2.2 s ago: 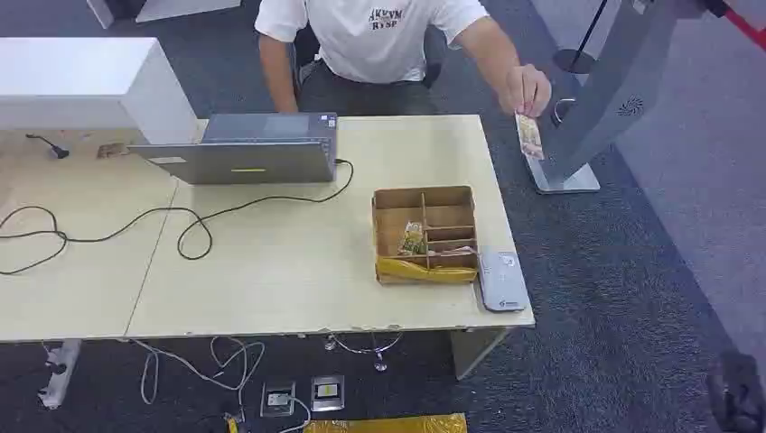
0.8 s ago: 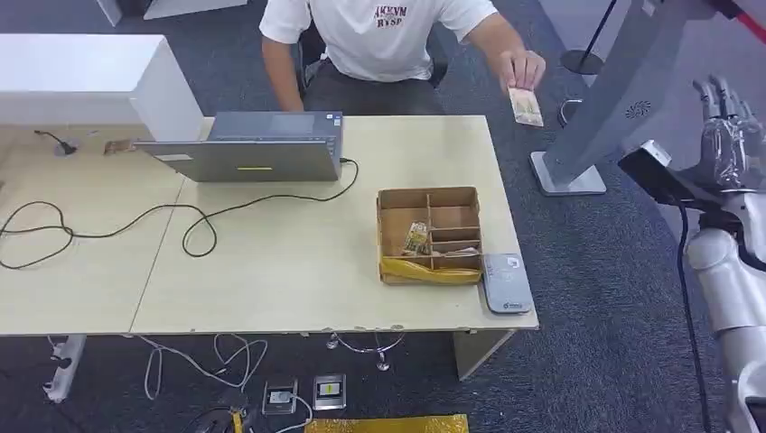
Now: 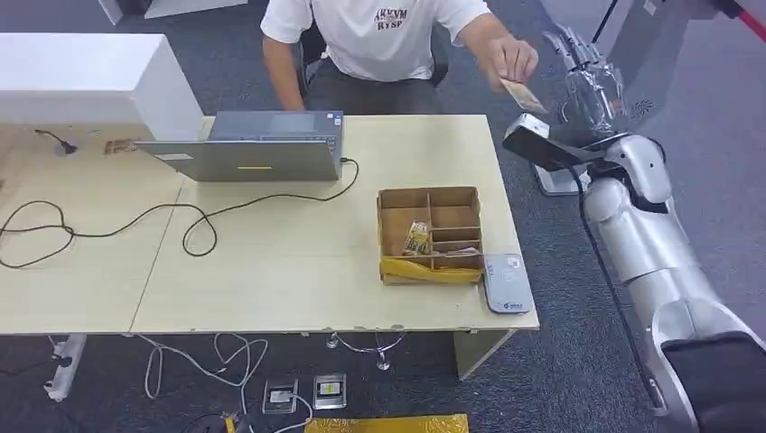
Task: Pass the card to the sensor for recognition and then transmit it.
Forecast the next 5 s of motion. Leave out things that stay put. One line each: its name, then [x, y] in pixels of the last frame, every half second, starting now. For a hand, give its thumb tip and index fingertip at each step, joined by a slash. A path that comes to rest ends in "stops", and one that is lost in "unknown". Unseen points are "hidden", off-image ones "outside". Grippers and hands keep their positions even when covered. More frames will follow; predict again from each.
small beige printed card: [523, 96] [493, 110] [488, 104] [490, 109] [504, 143] [523, 193] [534, 231] [533, 251] [527, 261] [519, 268] [514, 273]
human hand: [497, 89]/[504, 79] [475, 97]/[472, 102] [472, 103]/[467, 110] [452, 121]/[456, 129] [460, 151]/[482, 157] [462, 158]/[488, 167] stops
right robot hand: [557, 115]/[547, 33] [522, 108]/[519, 57] [492, 109]/[502, 87] [494, 114]/[499, 94] [507, 149]/[512, 127] [531, 198]/[536, 177] [540, 236]/[545, 216] [538, 257]/[542, 237] [533, 267]/[535, 247] [526, 273]/[528, 253] [521, 276]/[522, 256]

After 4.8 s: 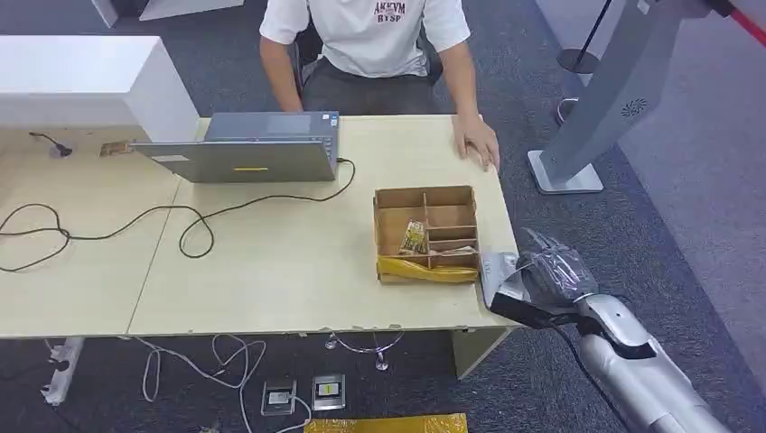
small beige printed card: [515, 273] [512, 273] [525, 213] [539, 153] [552, 93] [505, 98] [458, 102] [452, 110] [457, 120] [461, 132] [464, 142]
human hand: [462, 157]/[486, 169] [462, 157]/[486, 169] [464, 156]/[485, 165] [465, 154]/[484, 161] [467, 153]/[483, 157] [456, 127]/[471, 131] [446, 101]/[458, 106] [451, 103]/[464, 110] [459, 112]/[473, 121] [464, 120]/[477, 126] [467, 128]/[480, 133]
right robot hand: [522, 276]/[523, 256] [519, 276]/[521, 256] [533, 218]/[535, 196] [546, 160]/[549, 136] [559, 102]/[564, 77] [512, 103]/[515, 78] [465, 104]/[467, 80] [469, 107]/[457, 74] [481, 111]/[461, 67] [477, 114]/[477, 63] [479, 127]/[494, 70]

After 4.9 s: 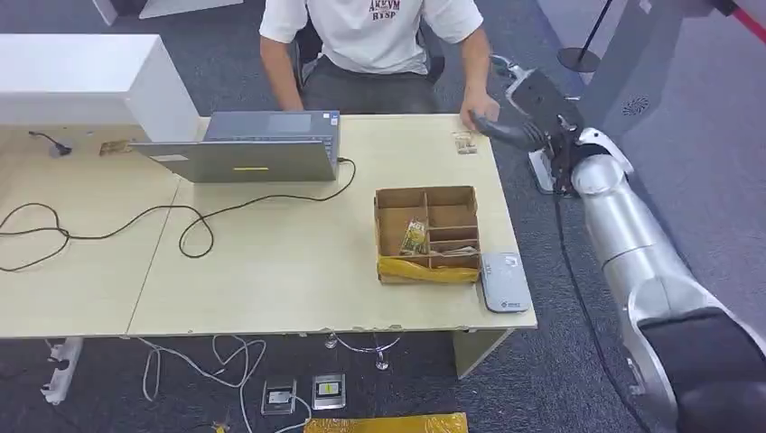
human hand: [468, 127]/[480, 130] [461, 133]/[482, 142] [455, 139]/[484, 154] [454, 140]/[484, 157] stops
right robot hand: [473, 117]/[491, 60] [502, 166]/[508, 113] [530, 215]/[526, 165] [529, 235]/[517, 186] [519, 247]/[501, 200] [510, 260]/[486, 213] [494, 254]/[472, 205] [483, 252]/[462, 206] [478, 254]/[456, 208] [474, 252]/[451, 206] [472, 251]/[449, 206]

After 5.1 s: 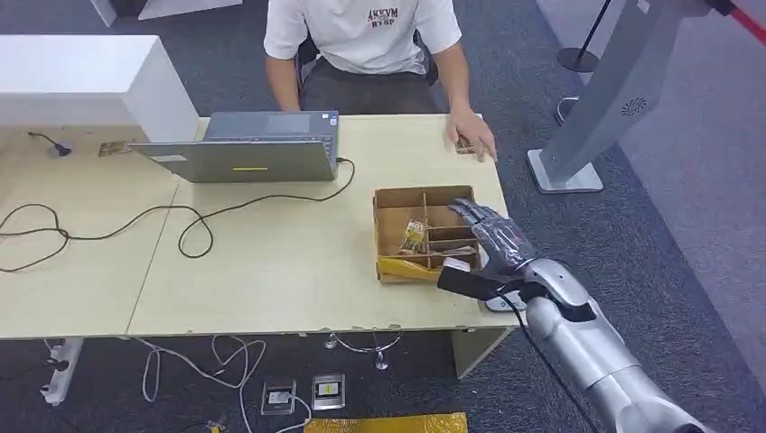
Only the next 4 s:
thin pale card: [454, 251] [454, 250] [455, 238] [456, 226] [482, 177] [482, 105] [472, 69] [430, 95] [435, 110]
human hand: [455, 144]/[482, 160] [455, 143]/[483, 160] [457, 138]/[486, 159] [459, 134]/[489, 158] [452, 104]/[473, 130] [451, 75]/[449, 110] [466, 69]/[450, 91] [438, 82]/[428, 101] [431, 102]/[438, 120]
right robot hand: [472, 251]/[449, 206] [470, 250]/[448, 209] [466, 242]/[452, 210] [462, 234]/[456, 210] [482, 181]/[482, 158] [495, 101]/[498, 77] [485, 61]/[487, 36] [440, 100]/[433, 77] [448, 112]/[425, 75]

